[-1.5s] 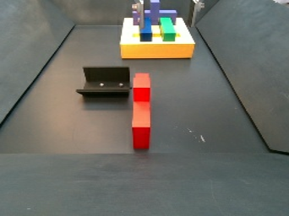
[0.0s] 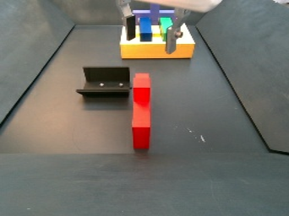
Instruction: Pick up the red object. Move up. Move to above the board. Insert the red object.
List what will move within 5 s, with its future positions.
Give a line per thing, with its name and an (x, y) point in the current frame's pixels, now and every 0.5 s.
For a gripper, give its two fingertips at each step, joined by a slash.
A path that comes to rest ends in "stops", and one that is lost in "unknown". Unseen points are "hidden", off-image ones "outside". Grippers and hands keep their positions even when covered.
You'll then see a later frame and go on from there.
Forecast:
red three-pronged block: (141, 110) (141, 110) (141, 110) (141, 110) (141, 110) (141, 110) (141, 110) (140, 109) (138, 108) (137, 104) (135, 96)
gripper: (131, 38)/(167, 50) (134, 39)/(161, 55) (133, 40)/(151, 59) (135, 48)/(141, 69) (137, 67)/(136, 92) (141, 78)/(139, 104) (141, 81)/(138, 107) (139, 86)/(138, 97) (137, 85)/(136, 96) (136, 82)/(135, 93) (135, 80)/(134, 90)

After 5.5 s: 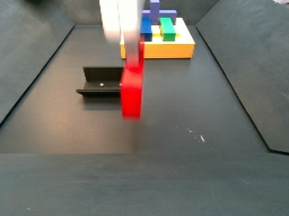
red three-pronged block: (133, 78) (131, 16) (152, 1) hidden hidden hidden hidden (156, 0) (151, 7) (153, 9) (155, 10)
gripper: (134, 52)/(132, 62) outside outside outside outside outside outside outside outside outside outside

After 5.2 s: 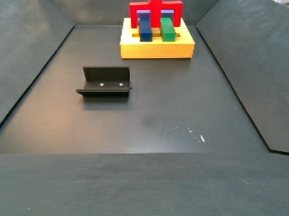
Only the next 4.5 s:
red three-pronged block: (156, 11) (157, 11) (157, 11) (158, 12) (157, 16) (156, 19) (156, 20) (157, 21) (156, 22) (157, 26)
gripper: outside outside outside (151, 2)/(163, 1) (149, 5)/(161, 5) (149, 10)/(161, 9) (149, 10)/(161, 10) (151, 11)/(163, 11) (148, 12)/(160, 11) (151, 16)/(162, 16)

